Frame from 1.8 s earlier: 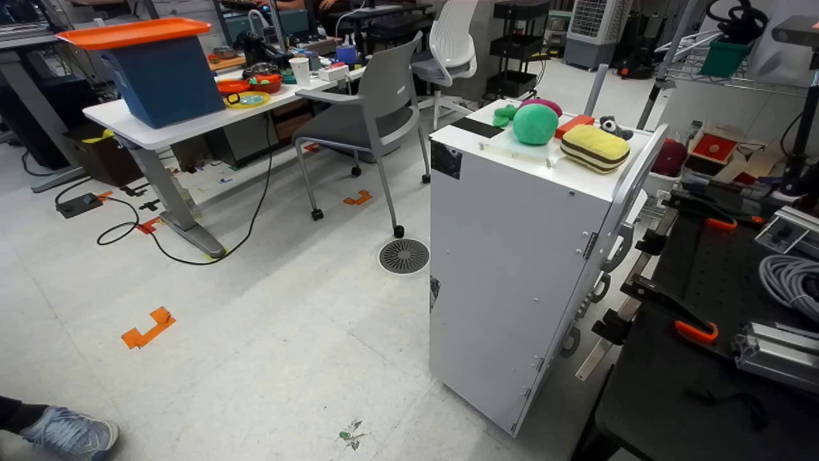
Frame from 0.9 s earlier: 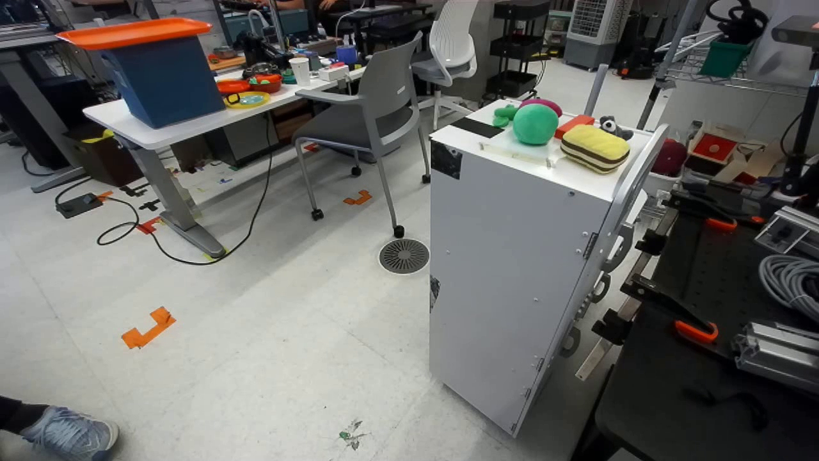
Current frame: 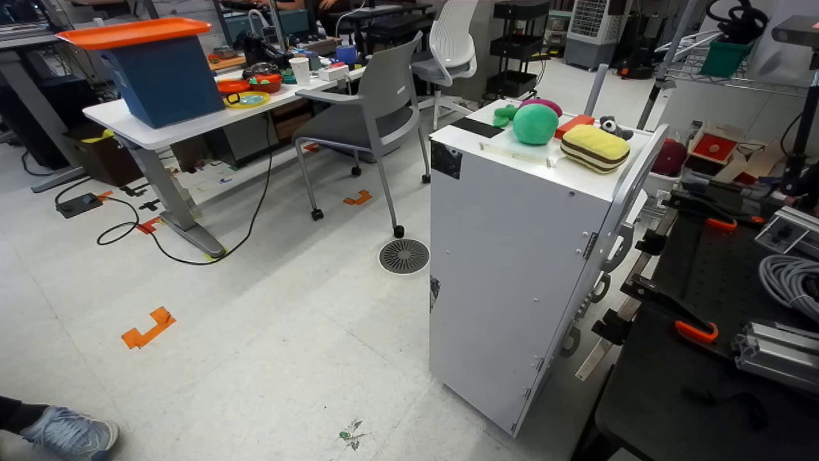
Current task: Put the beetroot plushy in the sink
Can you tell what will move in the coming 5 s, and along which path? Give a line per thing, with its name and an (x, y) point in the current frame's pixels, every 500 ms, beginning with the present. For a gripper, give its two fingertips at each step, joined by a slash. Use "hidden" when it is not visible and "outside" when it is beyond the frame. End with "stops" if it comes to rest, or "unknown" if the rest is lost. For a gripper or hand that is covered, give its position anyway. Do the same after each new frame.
black robot gripper: outside outside outside outside (568, 26)/(596, 17) (551, 50)/(581, 39) (535, 73)/(565, 61) (525, 89)/(553, 80) (526, 101)/(555, 90) (529, 105)/(558, 96) (524, 108)/(551, 100)

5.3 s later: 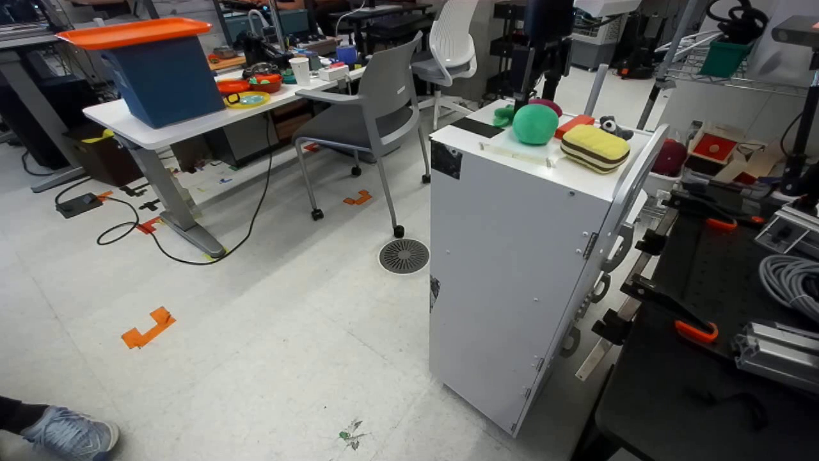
beetroot plushy: (530, 113) (530, 113) (530, 113) (530, 113) (530, 113) (531, 113) (531, 113) (531, 113) (531, 109) (531, 103) (531, 96)
black robot gripper: (520, 110)/(546, 102) (513, 116)/(540, 107) (508, 119)/(536, 110) (507, 121)/(534, 110) (513, 119)/(532, 110) (521, 112)/(528, 110) (517, 116)/(523, 113) (516, 117)/(522, 114) (519, 112)/(525, 109) (522, 107)/(528, 103) (525, 101)/(531, 97)

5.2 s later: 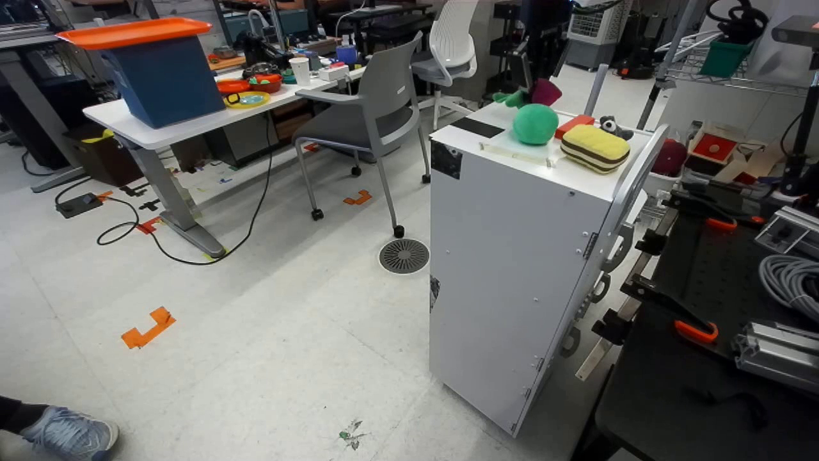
beetroot plushy: (531, 93) (548, 77) (566, 60) (584, 46) (598, 43) (606, 36) (614, 27) (624, 25) (620, 35) (616, 45) (609, 54)
black robot gripper: (526, 99)/(532, 95) (543, 82)/(549, 78) (560, 65)/(566, 61) (577, 51)/(583, 47) (590, 49)/(597, 45) (598, 42)/(605, 38) (607, 32)/(613, 28) (615, 30)/(622, 26) (612, 39)/(618, 35) (608, 48)/(614, 45) (602, 56)/(609, 52)

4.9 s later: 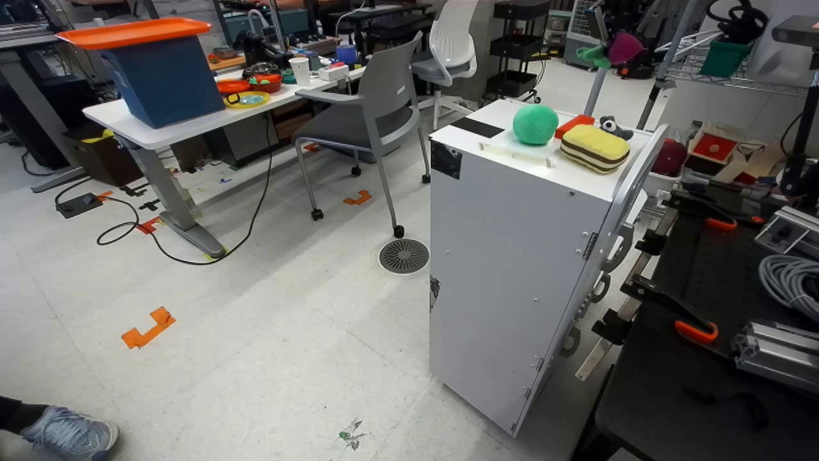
beetroot plushy: (613, 53) (600, 57) (606, 56) (614, 54) (622, 53) (627, 59) (630, 63) (632, 62) (632, 62) (620, 72) (614, 83)
black robot gripper: (605, 55)/(612, 51) (593, 59)/(600, 55) (600, 57)/(606, 53) (608, 56)/(614, 52) (616, 54)/(622, 50) (620, 61)/(627, 57) (623, 65)/(630, 61) (627, 65)/(633, 61) (626, 67)/(632, 63) (611, 77)/(618, 73) (604, 88)/(621, 82)

